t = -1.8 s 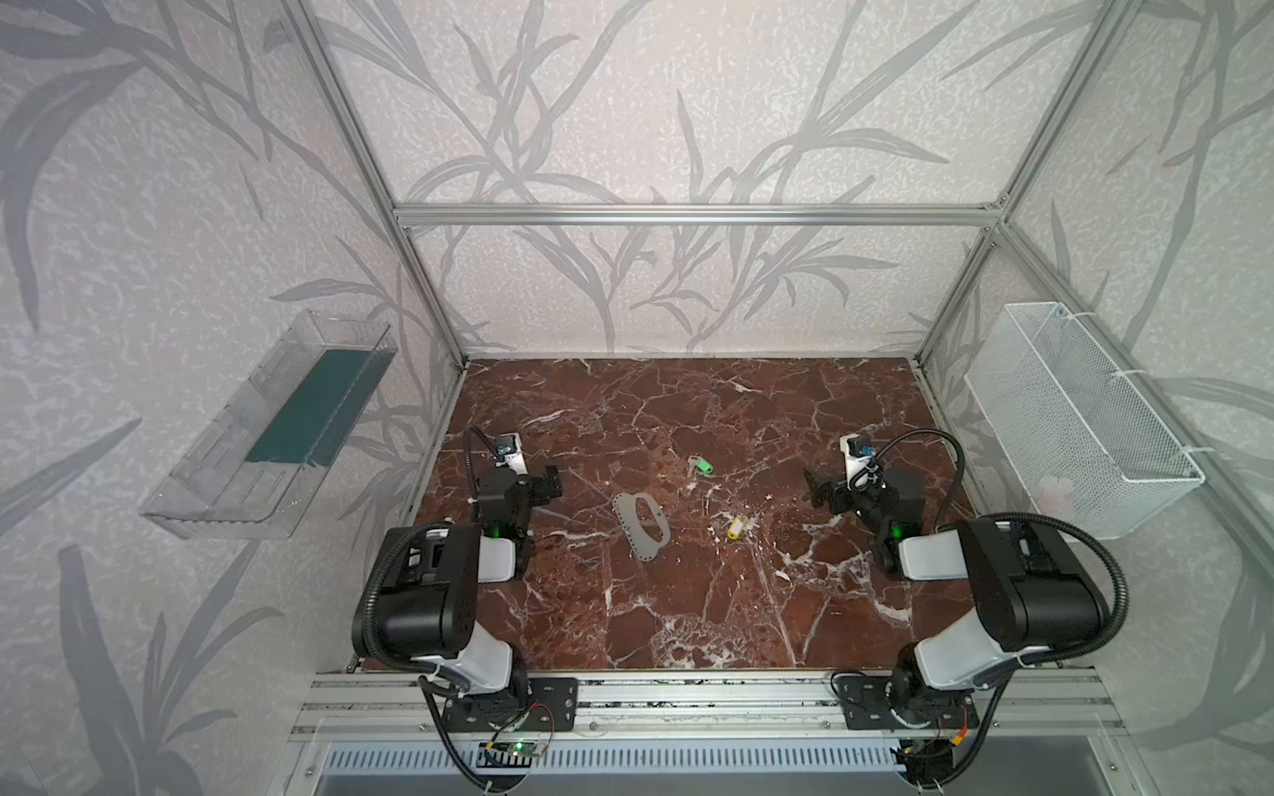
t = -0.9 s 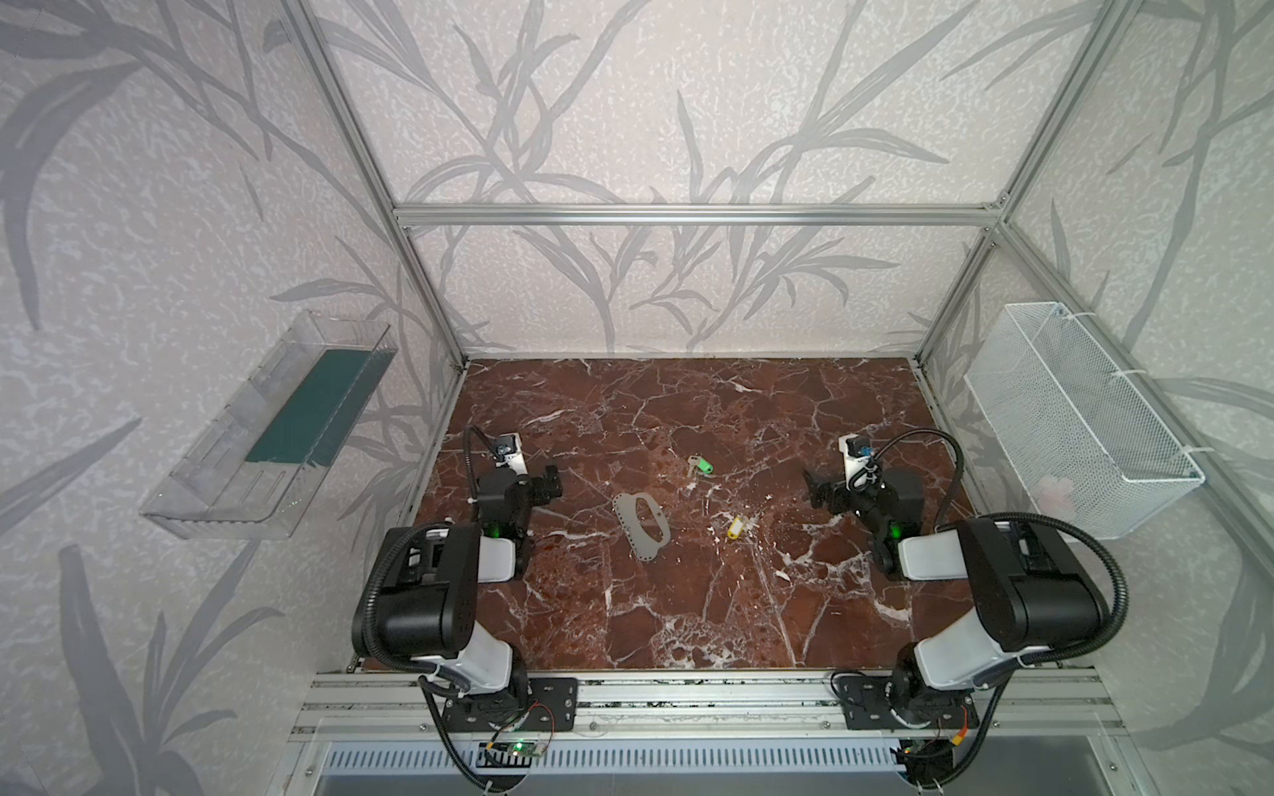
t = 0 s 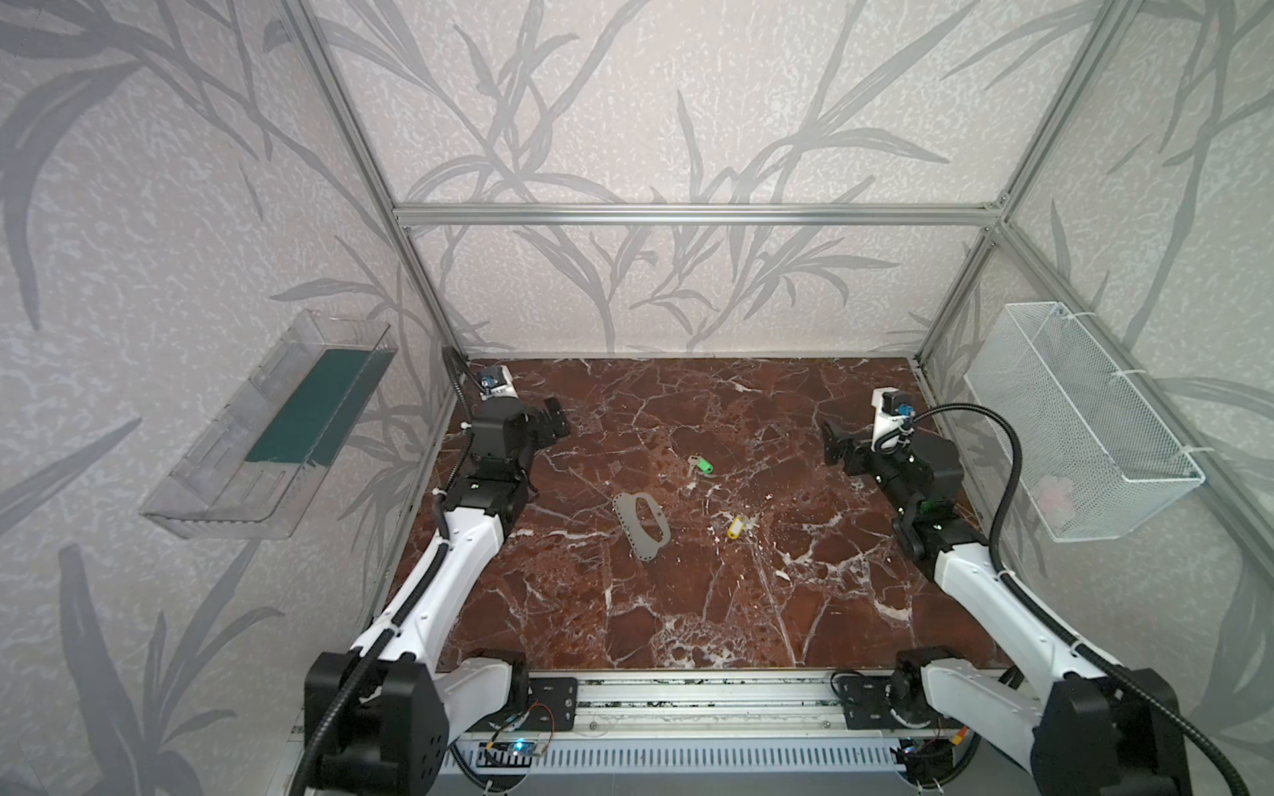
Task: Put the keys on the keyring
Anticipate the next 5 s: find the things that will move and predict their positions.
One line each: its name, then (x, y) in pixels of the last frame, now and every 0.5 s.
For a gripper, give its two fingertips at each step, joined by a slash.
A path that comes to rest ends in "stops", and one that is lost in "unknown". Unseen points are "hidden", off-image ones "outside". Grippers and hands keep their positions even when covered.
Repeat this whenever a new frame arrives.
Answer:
gray metal keyring plate: (641, 525) (641, 525) (641, 525) (641, 525) (641, 525) (641, 525) (641, 525) (636, 506) (628, 470) (620, 434) (647, 437)
left gripper: (557, 400)/(567, 430) (593, 473)/(593, 495) (618, 509)/(608, 525) (629, 511)/(613, 524) (631, 509)/(616, 521) (631, 511)/(618, 519) (629, 514)/(621, 519) (626, 494)/(623, 498) (625, 453)/(623, 458) (623, 413)/(623, 419) (648, 404)/(648, 410)
right gripper: (824, 424)/(828, 460) (773, 458)/(785, 490) (748, 474)/(764, 503) (748, 474)/(764, 503) (749, 474)/(764, 503) (751, 474)/(764, 503) (751, 474)/(764, 503) (751, 469)/(766, 499) (751, 460)/(769, 491) (751, 450)/(772, 482) (748, 435)/(776, 469)

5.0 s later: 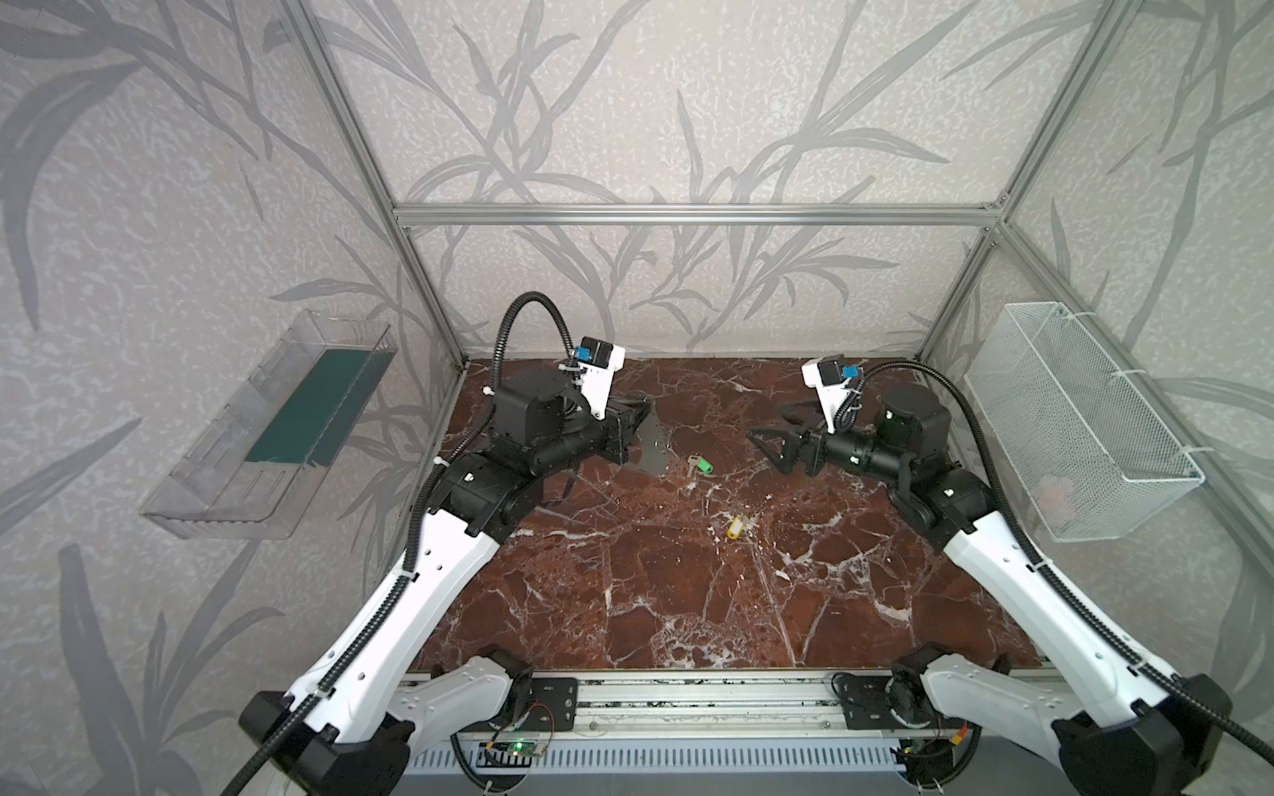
gray metal keyring plate: (649, 438) (698, 462) (682, 442) (663, 419) (657, 412) (659, 424) (662, 440) stops
left gripper: (649, 404)/(649, 410) (690, 425)/(690, 430) (680, 415)/(680, 421) (666, 404)/(666, 410) (663, 402)/(663, 408) (664, 411)/(664, 417) (666, 423)/(666, 429) stops
right gripper: (748, 434)/(776, 468) (732, 421)/(732, 440) (726, 420)/(722, 436) (722, 420)/(714, 434) (722, 421)/(714, 435) (728, 448)/(725, 462) (735, 483)/(740, 498) (740, 504)/(748, 521) stops

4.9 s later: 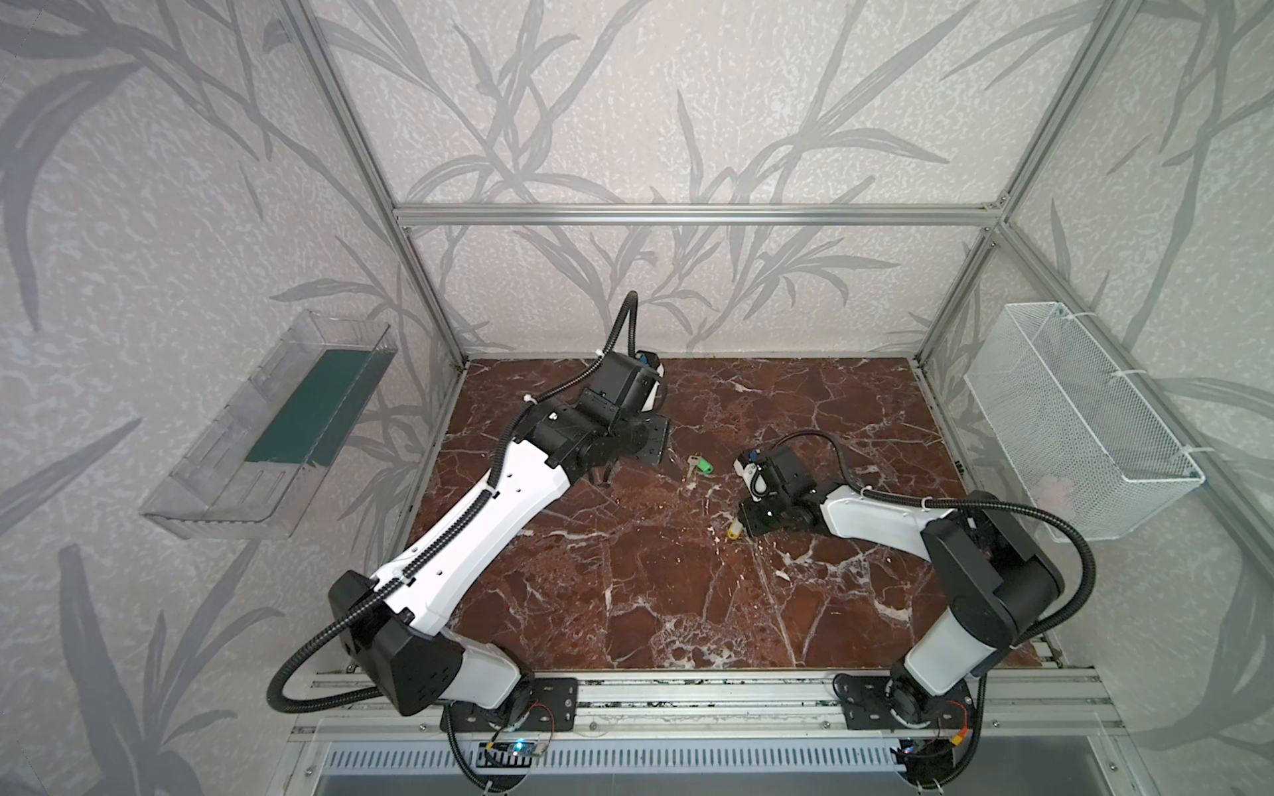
gray metal keyring plate: (663, 444) (663, 444) (663, 444) (663, 444) (663, 444) (663, 444) (664, 444) (667, 446) (681, 452) (692, 459) (697, 463)
key with yellow tag: (736, 527) (736, 527) (736, 527) (736, 527) (736, 527) (736, 527) (739, 511) (757, 458) (738, 461) (722, 460) (715, 447)
left gripper: (667, 422)/(667, 428) (667, 422)/(667, 428) (667, 422)/(667, 428) (667, 422)/(667, 428) (667, 422)/(667, 428) (667, 422)/(667, 428) (668, 422)/(668, 428) (671, 422)/(671, 428) (682, 424)/(682, 430) (692, 429)/(692, 435) (700, 434)/(700, 440)
right gripper: (739, 513)/(748, 529) (739, 513)/(748, 529) (739, 513)/(747, 528) (739, 513)/(746, 527) (739, 514)/(744, 525) (739, 515)/(742, 523) (742, 500)/(745, 506) (754, 444)/(757, 450) (738, 448)/(740, 453) (724, 446)/(726, 451) (716, 433)/(718, 437)

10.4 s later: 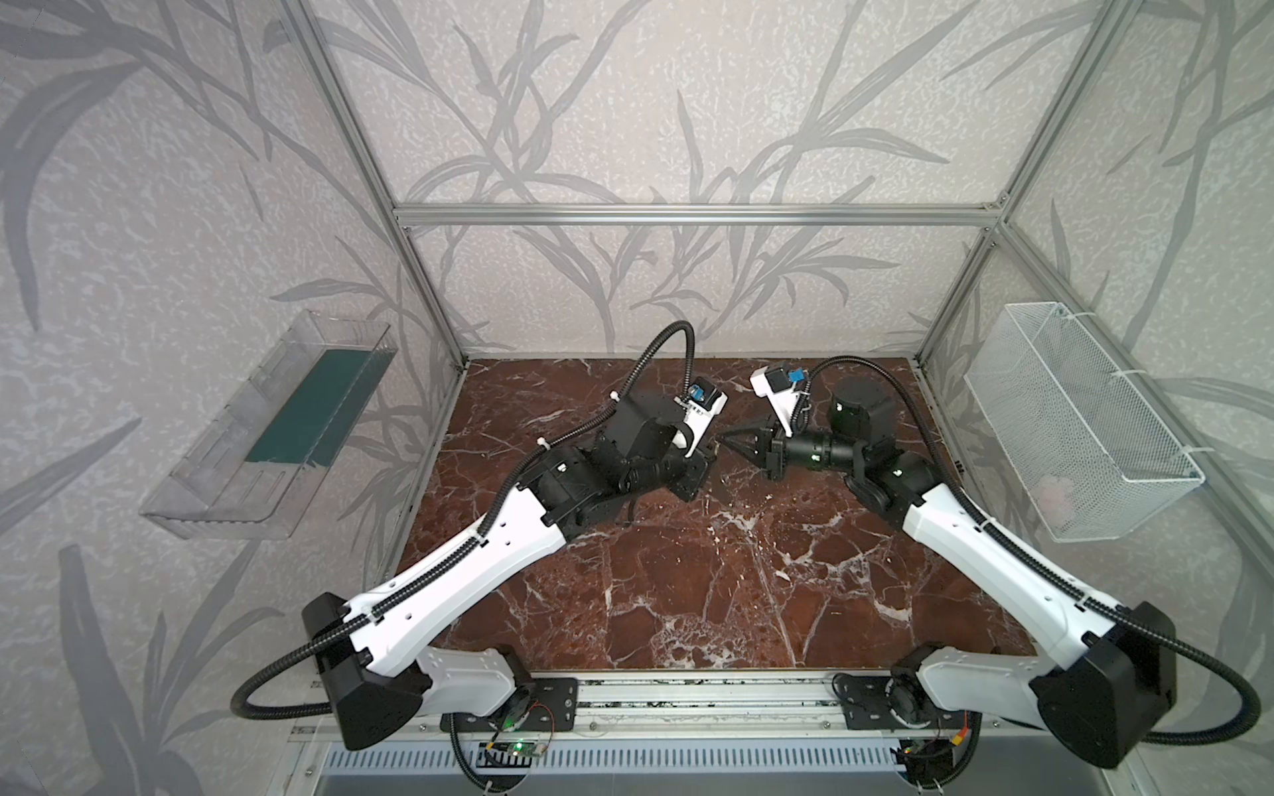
right gripper: (717, 434)/(717, 438) (713, 438)/(715, 442) (732, 428)/(721, 445) (731, 426)/(725, 440) (725, 438)/(723, 446) (723, 440)/(723, 446) (723, 449)/(723, 457) (726, 453)/(723, 468) (735, 445)/(729, 462) (739, 432)/(733, 450) (740, 420)/(734, 438)

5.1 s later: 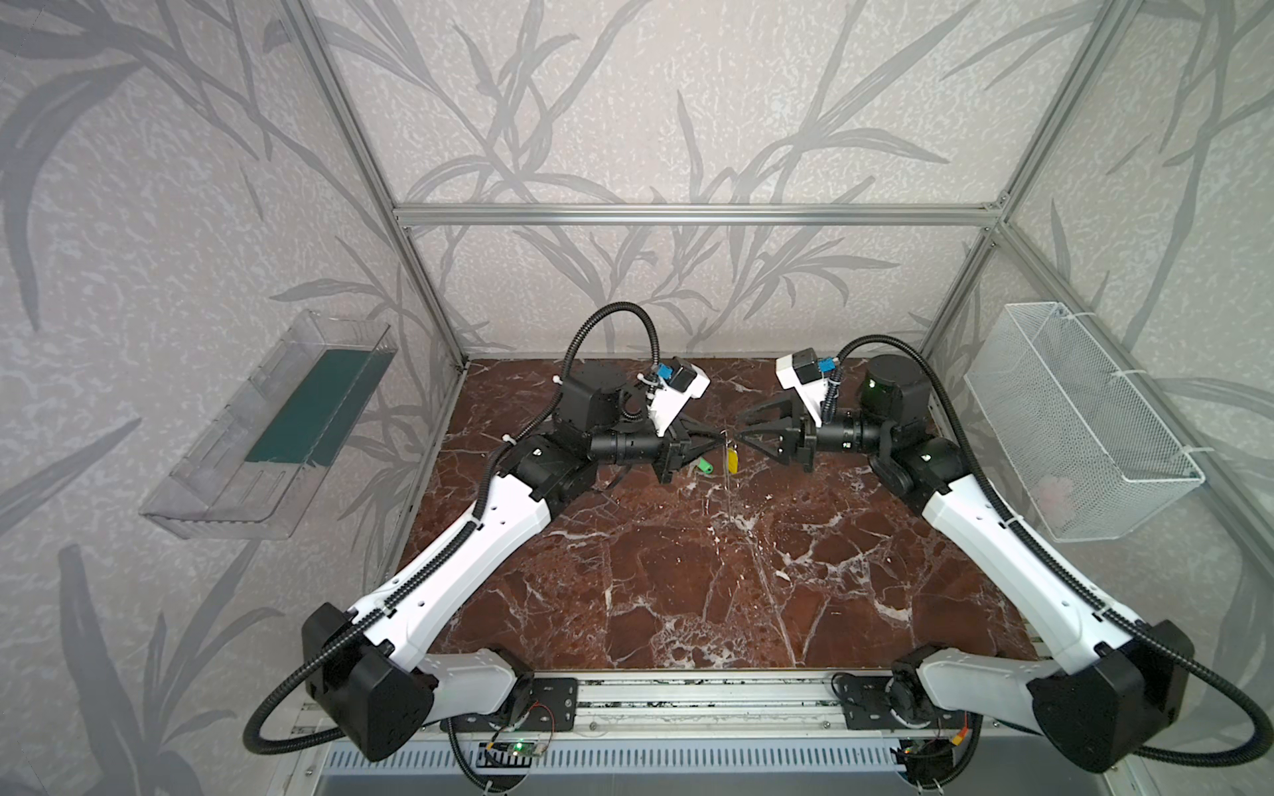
right gripper: (741, 418)/(735, 436) (731, 420)/(731, 430) (728, 422)/(728, 428) (729, 419)/(729, 425) (732, 418)/(732, 424) (725, 433)/(726, 439) (721, 442)/(723, 446) stops

